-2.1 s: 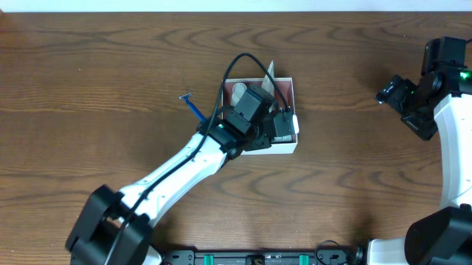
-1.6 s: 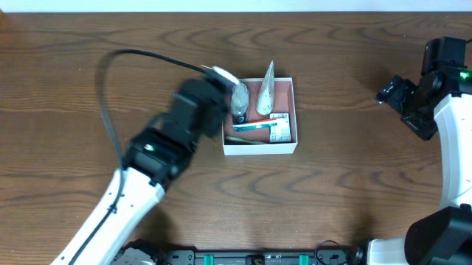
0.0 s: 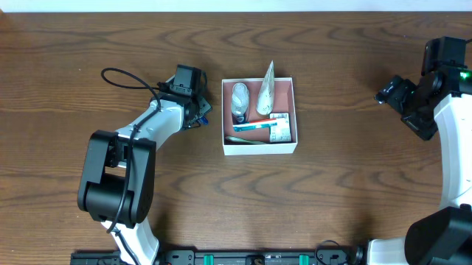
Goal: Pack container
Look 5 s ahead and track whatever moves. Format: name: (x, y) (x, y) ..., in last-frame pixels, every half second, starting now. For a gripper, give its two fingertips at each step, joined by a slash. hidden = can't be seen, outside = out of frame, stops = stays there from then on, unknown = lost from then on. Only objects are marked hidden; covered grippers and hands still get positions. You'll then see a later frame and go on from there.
blue disposable razor: (195, 109) (195, 109) (190, 114) (184, 115) (180, 118) (178, 125) (170, 110) hidden hidden (274, 138) (274, 138)
robot's left gripper: (189, 115)/(202, 105) (187, 116)/(197, 108) (182, 124)/(194, 117) (175, 123)/(186, 117) (179, 121)/(182, 119) (179, 125)/(180, 125) (168, 98)/(169, 98) (228, 122)/(228, 123) (262, 125)/(265, 134) (233, 97)/(252, 120) (92, 89)/(135, 82)

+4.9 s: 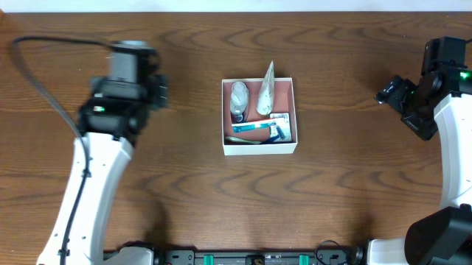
robot's left gripper: (112, 83)/(156, 84) (72, 100)/(112, 84) (73, 100)/(113, 84) (73, 100)/(113, 84) (74, 100)/(114, 84) (75, 100)/(114, 84) (75, 100)/(114, 84) (73, 101)/(113, 85) (75, 150)/(118, 133) (110, 177)/(147, 165) (113, 174)/(150, 163)
robot's right gripper: (383, 100)/(413, 127) (383, 100)/(413, 127) (383, 100)/(413, 127) (393, 96)/(440, 111) (348, 166)/(388, 164) (336, 175)/(372, 171) stops

